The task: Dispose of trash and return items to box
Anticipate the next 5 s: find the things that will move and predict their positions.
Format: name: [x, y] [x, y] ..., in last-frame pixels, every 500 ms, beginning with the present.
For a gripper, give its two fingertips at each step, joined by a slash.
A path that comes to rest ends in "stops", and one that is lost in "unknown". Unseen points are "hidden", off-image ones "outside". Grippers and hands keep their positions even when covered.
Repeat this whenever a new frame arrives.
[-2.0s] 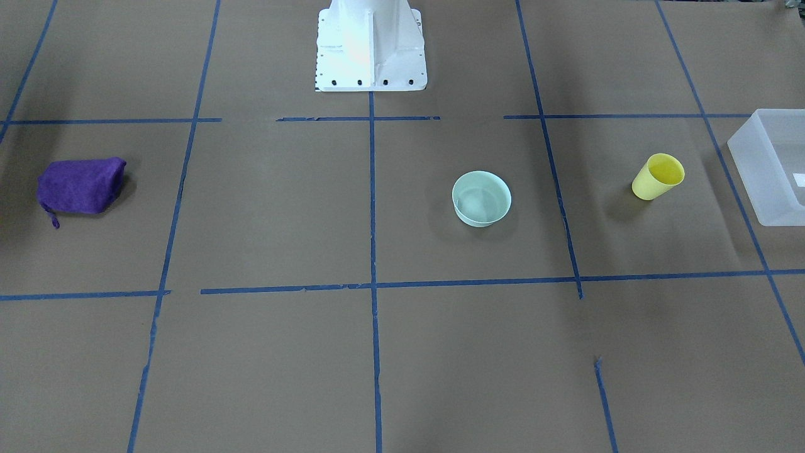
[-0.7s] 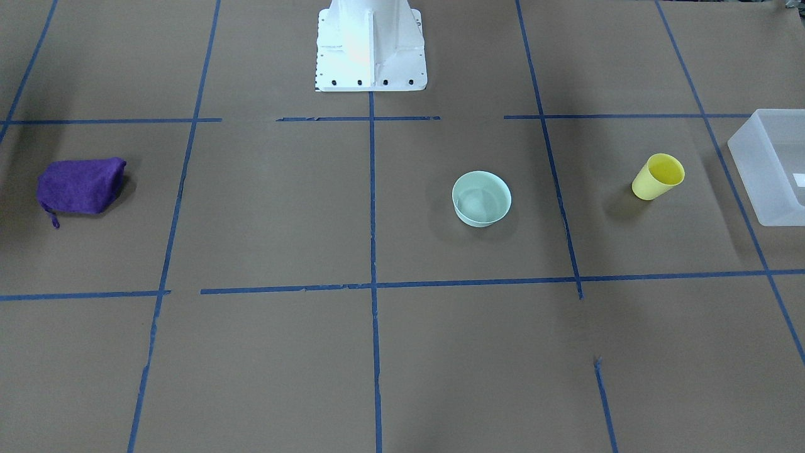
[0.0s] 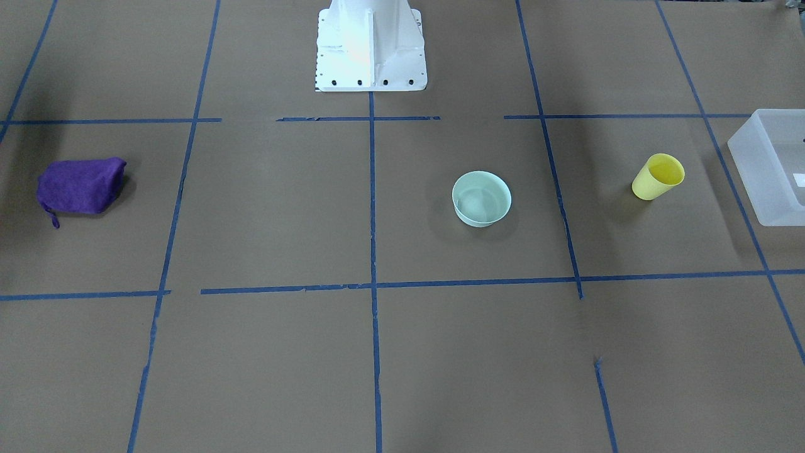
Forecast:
yellow cup: [658, 176] [658, 176] [659, 175] [672, 165] [685, 155] [701, 145] [753, 135] [772, 138] [791, 141] [798, 146] [798, 157]
robot's left gripper: outside/[782, 149] [759, 170]/[720, 159] [703, 179]/[675, 175] [687, 181]/[667, 178] [676, 177]/[675, 176] [725, 151]/[724, 150] outside outside outside outside outside/[794, 143]

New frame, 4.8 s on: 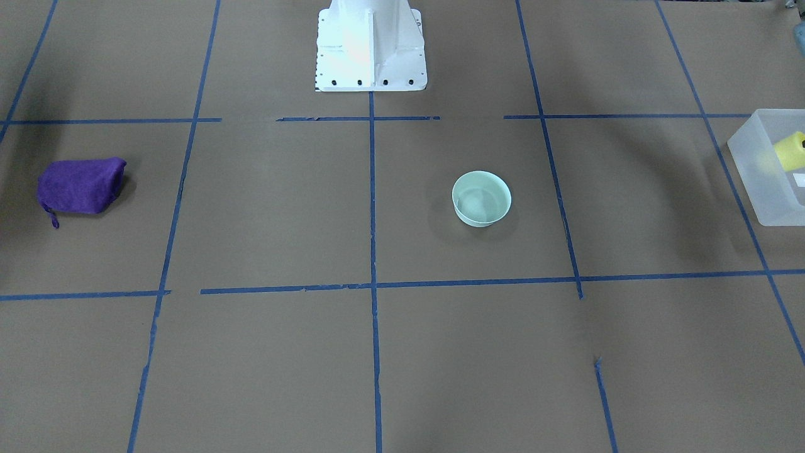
yellow cup: [796, 150] [800, 165] stops
purple cloth: [82, 186] [82, 186] [82, 186] [82, 186] [80, 187] [71, 191] [62, 195] hidden hidden hidden hidden
robot's left gripper: outside/[800, 146] outside/[794, 144] outside/[798, 149] outside/[800, 149] outside/[801, 149] outside/[802, 149] outside/[802, 148] outside/[802, 148] outside/[801, 149] outside/[803, 152] outside/[756, 160]
robot's right gripper: outside outside outside [51, 160]/outside [120, 168]/[72, 181] [135, 172]/[96, 181] [102, 183]/[100, 184] [35, 187]/[33, 187] outside outside outside

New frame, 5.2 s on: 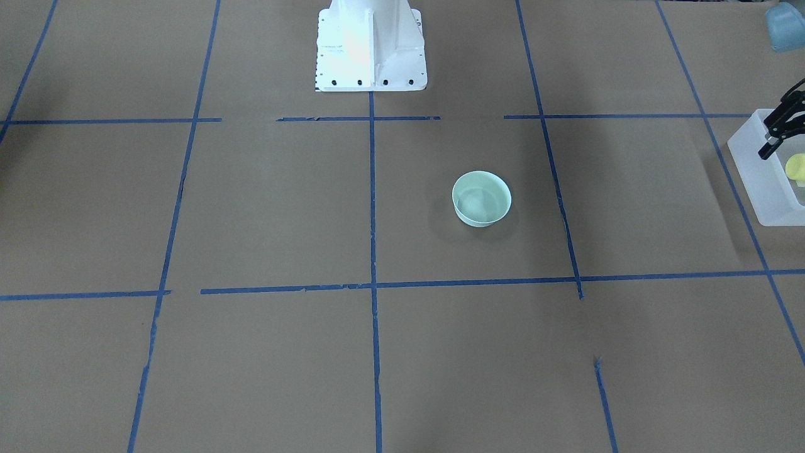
pale green bowl: [482, 199] [482, 199] [482, 199] [483, 195] [485, 191] [487, 187] hidden hidden hidden hidden [803, 159]
robot's left gripper: [779, 178]/[729, 163] [677, 183]/[631, 172] [563, 186]/[529, 188] [514, 192]/[491, 197] [501, 194]/[495, 195] [520, 185]/[518, 185] [646, 178]/[644, 178] outside outside outside outside

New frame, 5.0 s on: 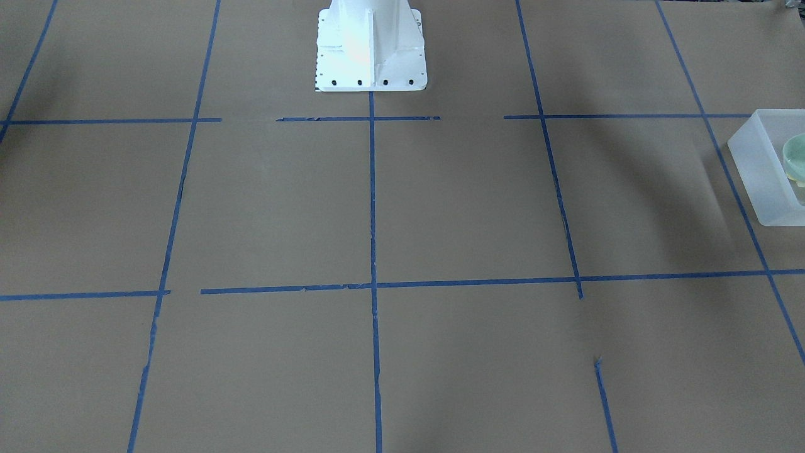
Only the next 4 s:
pale green bowl: [803, 159] [800, 174] [799, 184] stops

